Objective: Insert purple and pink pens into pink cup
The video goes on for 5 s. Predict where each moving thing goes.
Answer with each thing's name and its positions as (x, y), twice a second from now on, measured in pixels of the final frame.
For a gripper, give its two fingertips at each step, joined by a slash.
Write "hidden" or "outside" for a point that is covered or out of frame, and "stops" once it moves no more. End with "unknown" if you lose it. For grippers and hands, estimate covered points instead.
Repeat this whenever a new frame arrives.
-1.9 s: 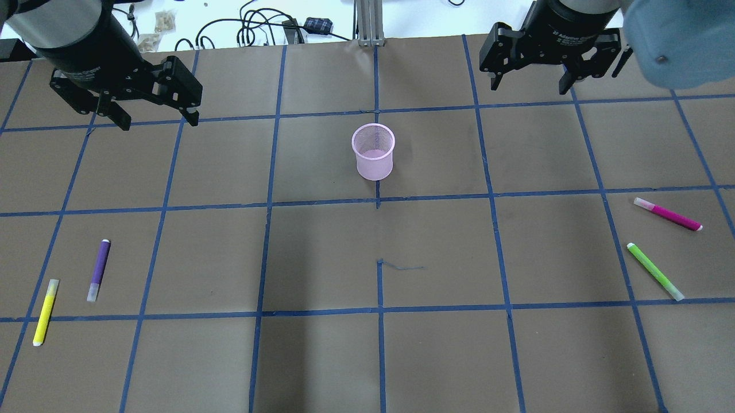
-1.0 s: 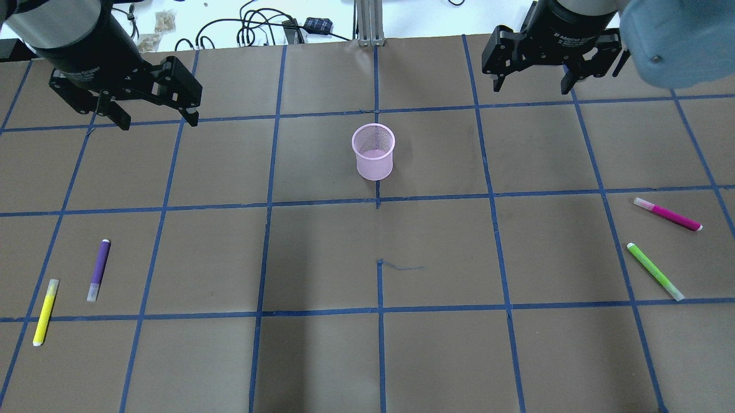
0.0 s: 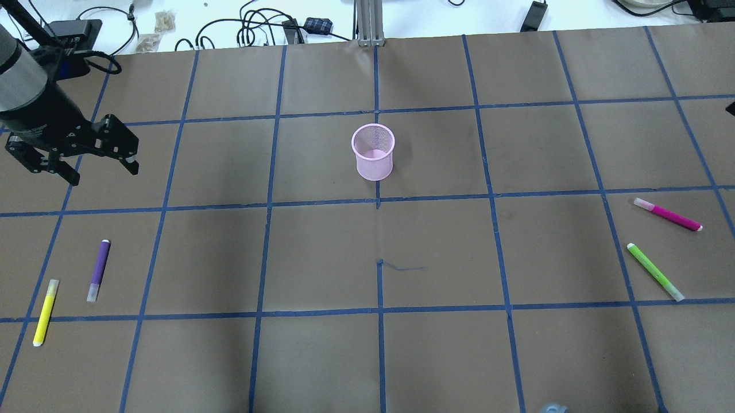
pink pen: (668, 215) (668, 215) (668, 215) (668, 215) (668, 215) (668, 215) (668, 215) (669, 215) (672, 213) (691, 190) (676, 150)
robot's left gripper: (83, 181)/(138, 171) (59, 206)/(107, 198) (52, 224)/(92, 222) (68, 242)/(105, 241) (79, 246)/(111, 244) (86, 252)/(118, 249) (89, 253)/(121, 250) (100, 253)/(114, 252) (104, 252)/(110, 252) (98, 245)/(105, 244) (95, 240)/(102, 240)
robot's right gripper: (728, 112)/outside outside (720, 202)/(722, 169) (700, 222)/(700, 191) (693, 233)/(693, 202) (689, 229)/(689, 209) (687, 229)/(686, 212) (688, 227)/(688, 214) (690, 223)/(690, 215) (715, 200)/(716, 193) (700, 145)/(701, 137)

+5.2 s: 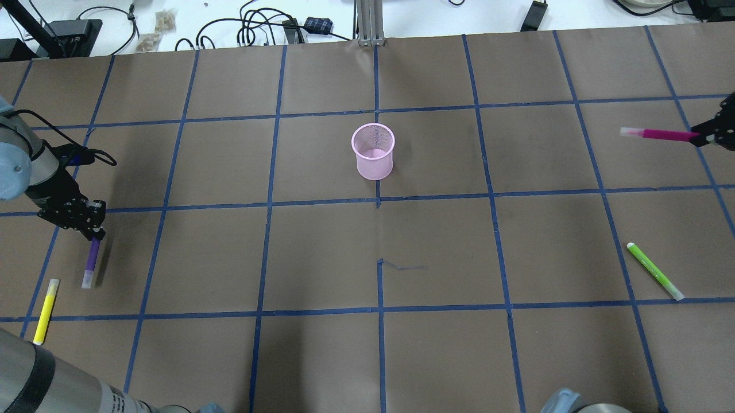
purple pen: (92, 258) (86, 245) (83, 232) (84, 221) (84, 211) (84, 204) (105, 169) (131, 128) (211, 92) (303, 93) (333, 103)
pink pen: (665, 135) (527, 123) (426, 121) (406, 133) (397, 138) (388, 140) (379, 142) (369, 144) stops
robot's left gripper: (96, 236)/(103, 236) (91, 224)/(99, 224) (85, 210)/(92, 210) (86, 199)/(93, 199) (85, 185)/(93, 185) (84, 182)/(92, 182) (82, 158)/(90, 158) (134, 95)/(142, 96) (228, 59)/(236, 59) (303, 72)/(311, 70) (338, 87)/(346, 86)
robot's right gripper: (664, 139)/(665, 131) (516, 135)/(519, 128) (436, 125)/(441, 118) (420, 141)/(424, 134) (412, 136)/(415, 128) (406, 137)/(411, 126) (412, 127)/(432, 89) (484, 97)/(525, 65) (495, 114)/(546, 94) (496, 131)/(553, 119) (497, 129)/(558, 124)

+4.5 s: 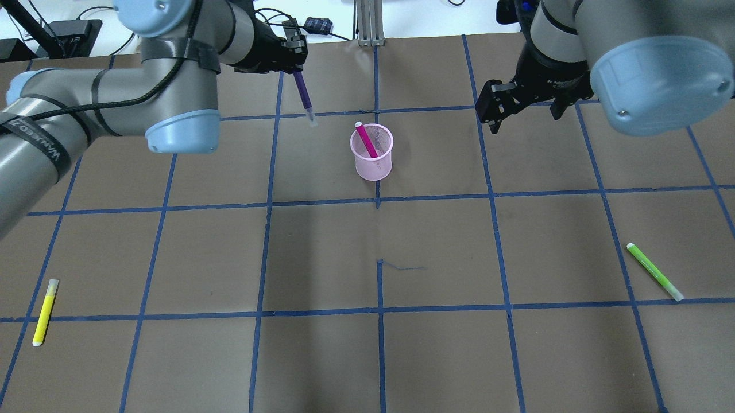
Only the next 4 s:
purple pen: (303, 93) (333, 103) (356, 112) (366, 121) (372, 131) (378, 141) stops
robot's left gripper: (303, 72)/(311, 70) (338, 87)/(346, 86) (352, 88)/(360, 88) (362, 97)/(369, 97) (364, 109)/(371, 109) (352, 101)/(380, 102) (292, 70)/(339, 71) (183, 96)/(236, 97) (153, 128)/(212, 123)

